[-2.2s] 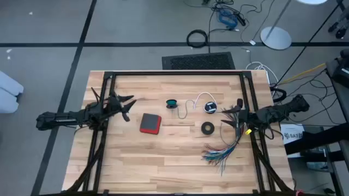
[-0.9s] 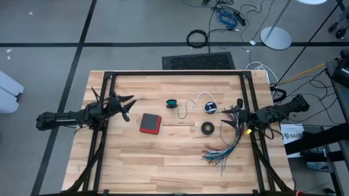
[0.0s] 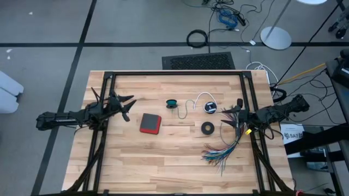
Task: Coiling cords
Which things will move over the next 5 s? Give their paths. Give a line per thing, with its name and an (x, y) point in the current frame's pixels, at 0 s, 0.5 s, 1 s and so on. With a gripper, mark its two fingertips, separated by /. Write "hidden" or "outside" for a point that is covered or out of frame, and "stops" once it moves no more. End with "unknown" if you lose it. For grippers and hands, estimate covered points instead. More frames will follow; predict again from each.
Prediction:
robot's right gripper: (221, 120)/(222, 112) (221, 120)/(222, 112) (221, 120)/(222, 112) (221, 120)/(222, 112) (226, 113)/(226, 106) (264, 101)/(262, 91) (222, 112)/(222, 103) (209, 126)/(209, 118) (215, 104)/(219, 94) (204, 105)/(206, 95) (213, 120)/(214, 112)

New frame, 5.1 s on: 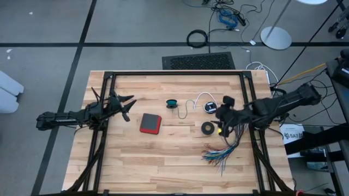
robot's left gripper: (134, 96)/(137, 100) (134, 96)/(137, 100) (134, 96)/(137, 100) (134, 96)/(137, 100) (134, 96)/(136, 100) (136, 100)/(137, 104) (142, 103)/(143, 108) (155, 97)/(157, 102) (165, 94)/(166, 97) (169, 95)/(170, 99) (168, 98)/(169, 102)
robot's right gripper: (211, 121)/(212, 114) (201, 123)/(202, 116) (212, 114)/(213, 105) (195, 111)/(197, 102) (204, 103)/(206, 95) (213, 104)/(214, 96) (209, 107)/(210, 100) (185, 107)/(186, 100) (177, 107)/(178, 100) (174, 107)/(175, 100) (174, 106)/(174, 105)

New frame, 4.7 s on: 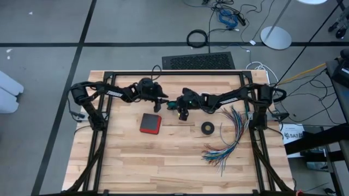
green wire spool: (172, 106) (174, 105) (175, 104) (179, 104) (184, 104) (184, 102) (184, 94) (184, 93) (185, 93) (185, 94) (183, 90)
robot's left gripper: (168, 97)/(169, 101) (168, 96)/(168, 100) (168, 99)/(168, 103) (175, 98)/(174, 103) (180, 99)/(180, 101) (181, 100)/(181, 100) (179, 91)/(179, 91) (179, 90)/(179, 90) (180, 92)/(180, 92) (180, 91)/(180, 91) (175, 84)/(175, 84)
robot's right gripper: (174, 107)/(174, 103) (175, 106)/(175, 106) (178, 106)/(178, 106) (184, 105)/(184, 105) (187, 107)/(187, 107) (190, 102)/(190, 101) (196, 101)/(197, 96) (193, 101)/(194, 97) (189, 98)/(191, 95) (189, 96)/(190, 96) (187, 99)/(187, 99)

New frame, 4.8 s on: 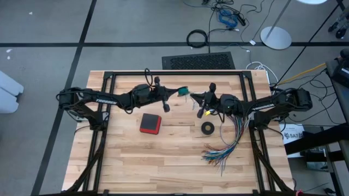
green wire spool: (183, 91) (183, 87) (181, 86) (176, 84) (172, 76) (174, 73) (178, 80) (181, 87) (182, 92) (181, 88) (180, 84)
robot's left gripper: (177, 88)/(177, 88) (174, 80)/(174, 80) (176, 87)/(176, 87) (170, 83)/(170, 83) (166, 75)/(166, 75) (168, 71)/(168, 71) (173, 79)/(173, 79) (176, 88)/(176, 88) (177, 91)/(177, 91) (176, 89)/(176, 89) (174, 84)/(174, 84)
robot's right gripper: (190, 95)/(190, 95) (182, 104)/(182, 104) (193, 91)/(193, 91) (191, 95)/(191, 95) (186, 112)/(186, 112) (185, 119)/(185, 118) (189, 112)/(192, 105) (192, 97)/(196, 92) (194, 93)/(197, 90) (193, 92)/(193, 92) (186, 102)/(186, 102)

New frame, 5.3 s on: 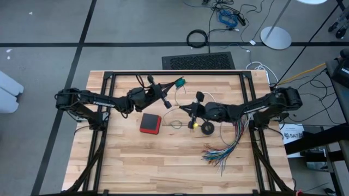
green wire spool: (180, 82) (178, 84) (175, 78) (174, 70) (175, 67) (176, 69) (178, 73) (181, 80) (183, 85) stops
robot's left gripper: (174, 82)/(174, 82) (174, 86)/(174, 86) (168, 77)/(168, 77) (169, 71)/(169, 71) (168, 66)/(168, 66) (170, 68)/(170, 68) (172, 72)/(172, 72) (176, 81)/(176, 81) (177, 84)/(177, 84) stops
robot's right gripper: (180, 106)/(180, 106) (192, 90)/(192, 90) (190, 99)/(190, 99) (182, 111)/(182, 111) (180, 110)/(180, 110) (184, 113)/(185, 107) (193, 106)/(197, 100) (191, 94)/(195, 88) stops

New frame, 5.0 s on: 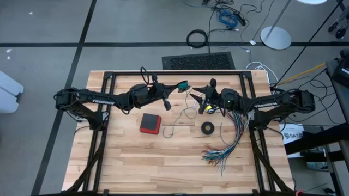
green wire spool: (183, 87) (182, 87) (179, 81) (181, 82) (179, 87) (176, 88) (171, 79) (172, 73) (176, 72) (180, 76) (184, 80)
robot's left gripper: (177, 86)/(177, 86) (177, 86)/(177, 86) (173, 80)/(173, 80) (175, 82)/(175, 82) (173, 86)/(173, 86) (170, 85)/(170, 85) (165, 76)/(165, 76) (166, 71)/(166, 71) (170, 69)/(170, 69) (176, 73)/(176, 73) (179, 79)/(179, 79)
robot's right gripper: (190, 94)/(192, 89) (191, 89)/(191, 89) (182, 95)/(182, 95) (185, 91)/(185, 91) (198, 79)/(198, 79) (205, 75)/(205, 75) (196, 93)/(196, 93) (186, 110)/(186, 110) (188, 113)/(188, 111) (184, 109)/(188, 101) (183, 99)/(186, 93)

